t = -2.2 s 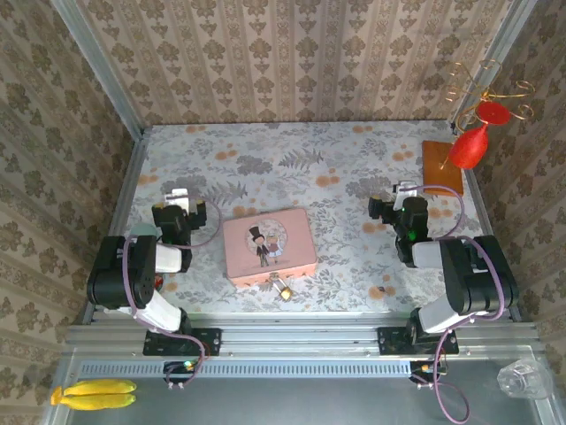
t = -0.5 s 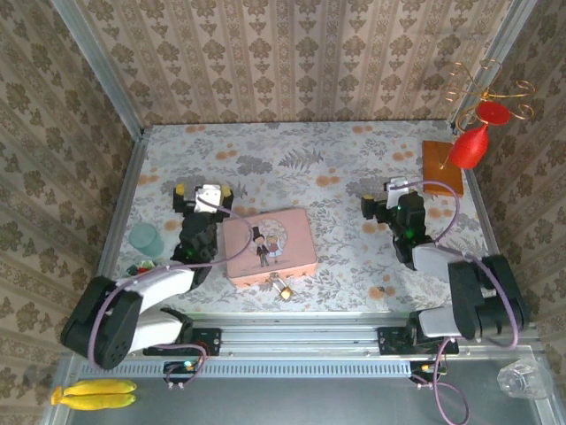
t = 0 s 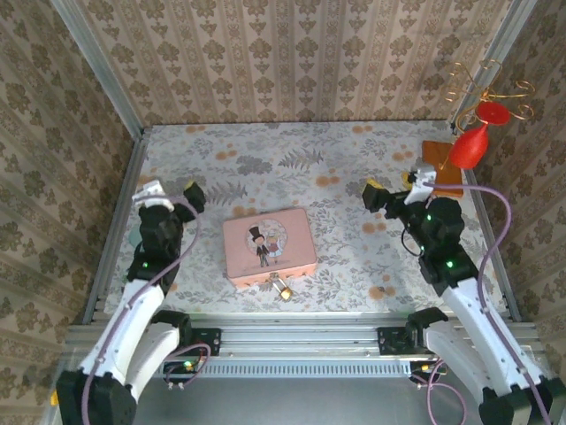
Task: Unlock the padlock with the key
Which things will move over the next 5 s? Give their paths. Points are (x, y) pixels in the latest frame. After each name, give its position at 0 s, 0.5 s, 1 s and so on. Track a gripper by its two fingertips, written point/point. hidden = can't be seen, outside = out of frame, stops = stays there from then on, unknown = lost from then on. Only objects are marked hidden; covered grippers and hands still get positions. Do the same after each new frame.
pink tin box: (270, 247) (269, 247) (269, 247) (269, 247) (279, 239) (290, 231) stops
brass padlock: (283, 290) (283, 289) (282, 289) (282, 289) (284, 282) (286, 275) stops
robot's left gripper: (159, 195)/(190, 183) (203, 208)/(233, 202) (207, 238)/(240, 239) (225, 249)/(256, 248) (241, 234)/(271, 233) (248, 220)/(278, 220) (220, 221)/(251, 221) (210, 219)/(240, 217) stops
robot's right gripper: (370, 180)/(402, 175) (342, 211)/(367, 208) (300, 244)/(327, 238) (283, 253)/(311, 246) (297, 239)/(326, 235) (313, 222)/(343, 222) (354, 254)/(379, 259) (368, 279)/(389, 285) (366, 282)/(380, 286) (364, 278)/(366, 279) (357, 277)/(358, 277)

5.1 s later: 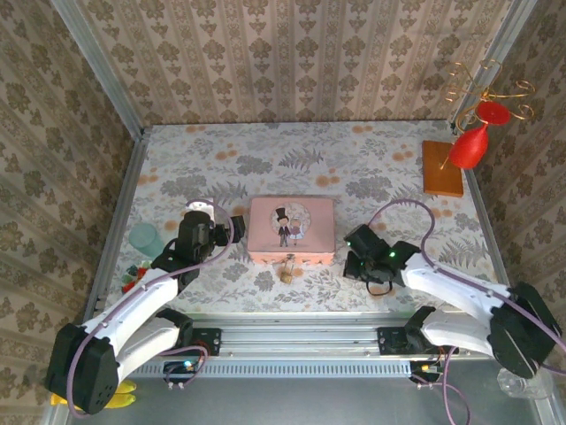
small key: hidden hidden hidden hidden hidden hidden (287, 245) (298, 252) (300, 262) (300, 270) (300, 270)
robot's left gripper: (207, 219)/(237, 217) (245, 221)/(268, 234) (272, 233)/(284, 253) (274, 235)/(281, 247) (273, 236)/(276, 240) (275, 239)/(275, 239) (282, 240)/(282, 241) (299, 253)/(299, 254) (300, 267)/(300, 268) (300, 270)/(300, 271) (298, 273)/(298, 274)
robot's right gripper: (352, 270)/(353, 270) (310, 220)/(310, 220) (275, 226)/(275, 226) (267, 231)/(267, 231) (271, 231)/(272, 231) (275, 232)/(276, 232) (301, 237)/(309, 228) (303, 271)/(305, 258) (304, 270)/(305, 260) (300, 273)/(301, 264) (300, 271)/(300, 271)

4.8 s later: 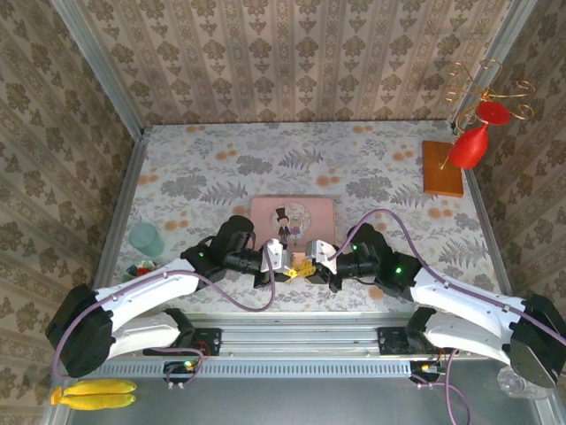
robot's left gripper: (298, 273)/(298, 274) (299, 268)/(299, 270) (300, 262)/(300, 267) (300, 263)/(300, 264) (300, 261)/(300, 262) (299, 267)/(299, 268) (298, 270)/(298, 270) (297, 271)/(297, 272) (299, 266)/(299, 273) (299, 267)/(299, 268) (299, 271)/(299, 272)
robot's right gripper: (300, 273)/(300, 271) (301, 266)/(301, 266) (303, 262)/(303, 261) (304, 261)/(304, 260) (305, 261)/(305, 259) (303, 267)/(304, 262) (300, 269)/(301, 264) (300, 269)/(300, 268) (304, 262)/(304, 261) (304, 264)/(305, 261) (304, 271)/(305, 263)

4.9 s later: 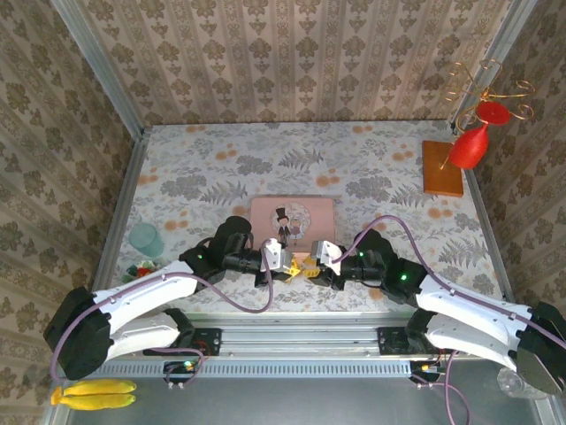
small key: (302, 269) (304, 267) (306, 266) hidden hidden hidden hidden hidden (309, 253) (337, 229) (351, 220)
robot's left gripper: (299, 270)/(299, 271) (299, 272)/(299, 273) (302, 259)/(302, 260) (298, 262)/(298, 263) (298, 265)/(298, 265) (299, 267)/(299, 268) (299, 268)/(298, 268) (300, 267)/(300, 267) (297, 250)/(298, 263) (263, 217)/(276, 228) (275, 257)/(288, 265)
robot's right gripper: (304, 271)/(306, 262) (304, 275)/(306, 264) (307, 269)/(310, 256) (310, 271)/(314, 259) (305, 270)/(308, 261) (303, 271)/(306, 261) (304, 268)/(305, 264) (307, 267)/(307, 266) (314, 252)/(314, 251) (340, 230)/(341, 230) (354, 227)/(354, 227)

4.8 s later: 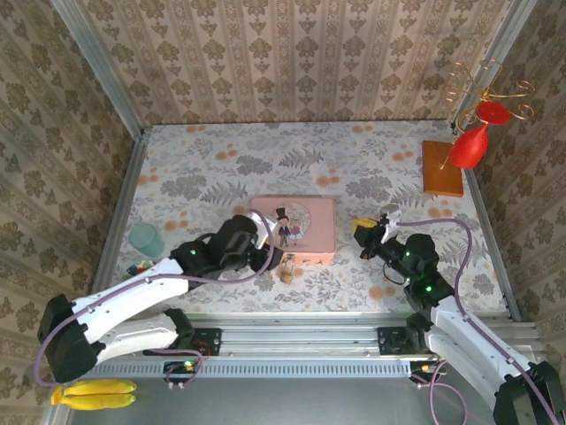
pink tin box: (292, 229) (292, 229) (293, 216) (289, 189) (288, 183) (288, 183) (289, 184) stops
brass padlock: (287, 274) hidden (287, 259) (287, 231) (282, 218) hidden hidden hidden hidden (296, 232) (301, 228)
small key: (351, 218) (350, 222) (352, 222) (353, 222) (355, 222) (351, 230) (340, 242) (330, 244) (322, 239) (314, 234) (313, 232)
robot's left gripper: (268, 242)/(280, 250) (272, 266)/(287, 272) (280, 249)/(297, 253) (276, 214)/(293, 214) (268, 222)/(284, 222) (281, 220)/(294, 220) (286, 218)/(292, 219) (289, 225)/(294, 226) (292, 233)/(295, 233) (298, 226)/(300, 225) (304, 219)/(305, 217)
robot's right gripper: (354, 221)/(355, 221) (353, 227)/(354, 227) (354, 227)/(355, 227) (355, 226)/(355, 226) (357, 227)/(357, 227) (355, 231)/(356, 231) (345, 245)/(345, 245) (334, 253)/(334, 252) (317, 247)/(317, 247) (318, 238)/(318, 238) (321, 235)/(321, 235)

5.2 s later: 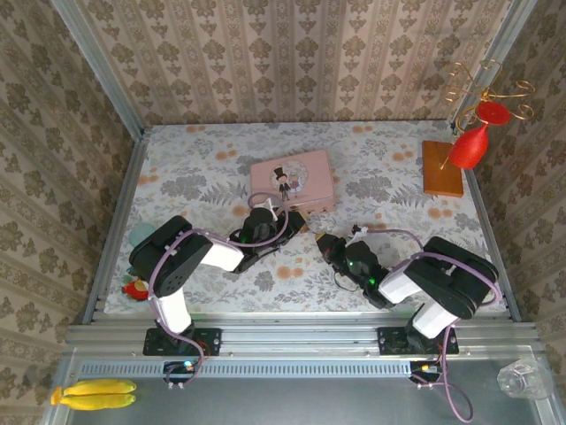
robot's left gripper: (304, 219)/(306, 217) (304, 217)/(306, 215) (304, 210)/(305, 208) (305, 211)/(306, 209) (306, 211)/(307, 209) (307, 211)/(308, 209) stops
robot's right gripper: (318, 237)/(318, 237) (315, 235)/(315, 235) (317, 233)/(317, 234) (317, 231)/(317, 232) (318, 230)/(318, 231) (318, 230)/(318, 231) (319, 230)/(319, 230) (319, 229)/(319, 230) (321, 226)/(321, 227) (312, 226)/(312, 226) (316, 226)/(316, 227)

